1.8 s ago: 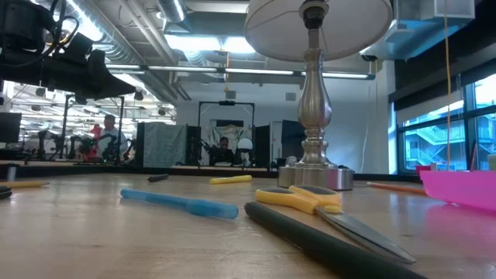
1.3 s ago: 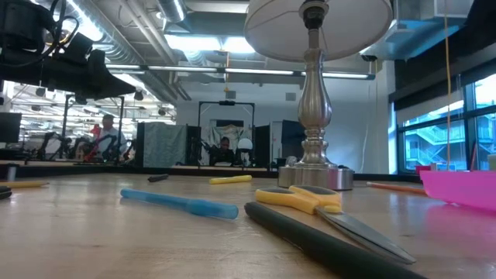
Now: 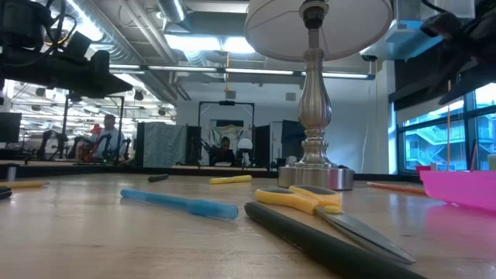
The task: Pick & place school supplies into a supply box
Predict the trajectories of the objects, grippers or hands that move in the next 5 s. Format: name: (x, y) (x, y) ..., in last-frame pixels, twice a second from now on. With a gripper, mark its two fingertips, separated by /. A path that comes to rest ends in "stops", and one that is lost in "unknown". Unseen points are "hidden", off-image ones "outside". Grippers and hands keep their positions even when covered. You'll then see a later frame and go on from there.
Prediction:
orange pencil: (400, 188) (400, 188) (400, 188) (400, 188) (400, 188) (400, 188) (400, 188) (401, 188) (403, 187) (406, 187) (411, 186)
robot's right gripper: (432, 100)/(442, 108) (430, 120)/(442, 125) (430, 132)/(443, 136) (415, 165)/(428, 170) (387, 167)/(398, 171) (361, 167)/(369, 172) (364, 177)/(372, 181) (362, 183)/(369, 186) (366, 189)/(372, 191) (369, 190)/(370, 190) (378, 195)/(378, 195)

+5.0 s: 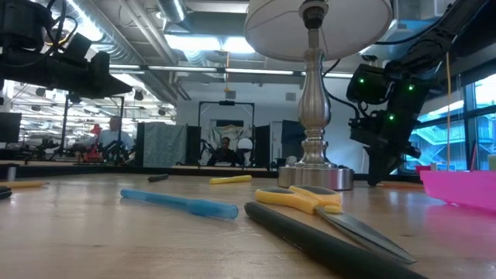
orange pencil: (411, 186) (422, 185) (434, 184) (444, 183) (449, 178) (454, 162) (474, 149) hidden hidden hidden hidden
robot's right gripper: (378, 195)/(378, 195) (377, 195)/(378, 195) (386, 196)/(387, 196) (407, 192)/(408, 192) (405, 192)/(406, 192) (404, 184)/(406, 185) (435, 170)/(436, 171) (466, 168)/(468, 169) outside outside outside

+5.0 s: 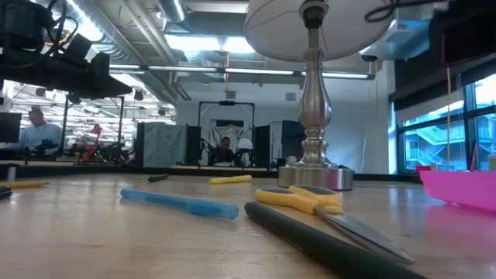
robot's left gripper: (131, 92)/(131, 92) (131, 92)/(131, 92) (131, 92)/(131, 92) (130, 92)/(130, 92) (130, 92)/(131, 92) (131, 92)/(131, 92) (131, 90)/(131, 89) (139, 53)/(138, 48) (141, 59)/(137, 49) (146, 52)/(143, 40) (159, 128)/(167, 125)
robot's right gripper: outside outside outside outside outside outside (470, 50)/(461, 67) (459, 58)/(450, 73) (447, 61)/(438, 74) (452, 64)/(441, 76) (452, 64)/(441, 76)

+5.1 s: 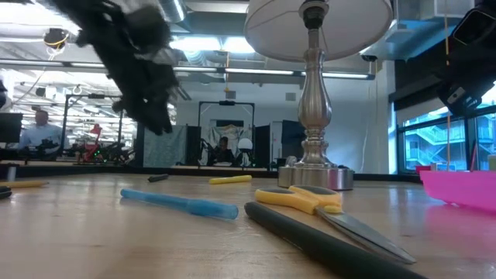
black pen: (158, 178) (158, 178) (158, 178) (158, 178) (155, 177) (160, 160) (215, 88) (292, 59) (357, 38) (371, 37) (371, 65)
robot's left gripper: (163, 137)/(171, 135) (153, 168)/(165, 170) (158, 172)/(170, 172) (156, 184)/(167, 186) (165, 183)/(168, 183) (171, 175)/(172, 175) (248, 63)/(248, 60) (309, 36)/(309, 33) outside outside outside
robot's right gripper: (452, 64)/(441, 76) (452, 64)/(441, 76) (453, 70)/(442, 81) (453, 70)/(442, 81) (453, 69)/(442, 81) (454, 69)/(443, 80) (454, 66)/(442, 77) (478, 10)/(457, 25) outside outside outside

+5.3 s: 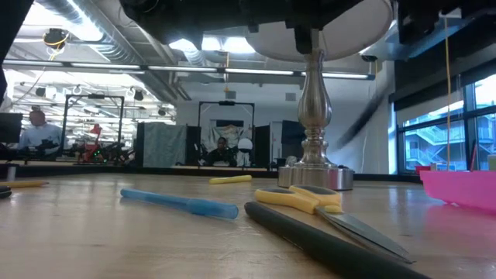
black pen: (365, 116) (353, 193) (353, 193) (353, 193) (351, 191) (346, 188) hidden hidden hidden hidden hidden
pink supply box: (467, 189) (467, 189) (467, 189) (466, 189) (467, 188) (470, 189) (470, 189) (470, 189) (470, 189) (473, 178) (473, 177)
robot's left gripper: outside (396, 7)/(396, 7) (313, 110)/(313, 110) (269, 116)/(269, 116) (268, 117)/(268, 117) (268, 117)/(268, 117) (246, 132)/(246, 132) (234, 131)/(234, 131) (239, 127)/(239, 127) (250, 126)/(250, 126) (234, 135)/(238, 136)
robot's right gripper: outside (416, 23)/(390, 42) (380, 131)/(372, 135) (380, 181)/(373, 181) (380, 209)/(374, 206) (376, 205)/(374, 204) (387, 157)/(385, 158) outside outside outside outside

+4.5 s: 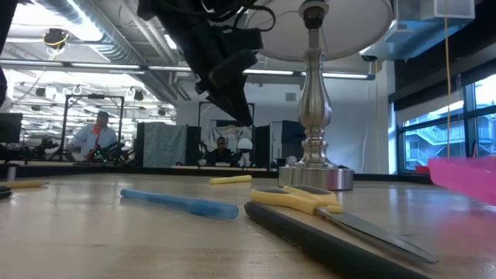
yellow highlighter: (231, 180) (231, 180) (231, 180) (230, 180) (229, 179) (218, 178) (238, 150) (269, 115) (300, 80) (314, 63) (315, 59)
pink supply box: (473, 178) (473, 177) (472, 183) (471, 188) stops
robot's left gripper: (250, 126)/(250, 126) (234, 135)/(238, 136) (222, 141)/(230, 143) (226, 161)/(235, 163) (231, 188)/(239, 189) (233, 185)/(234, 186) (243, 157)/(244, 157) (332, 60)/(332, 57) (331, 60)/(332, 58) (335, 53)/(336, 50) (339, 45)/(340, 41)
robot's right gripper: outside outside outside outside outside outside outside outside (407, 27)/(391, 46) (373, 20)/(360, 37) (365, 25)/(359, 33)

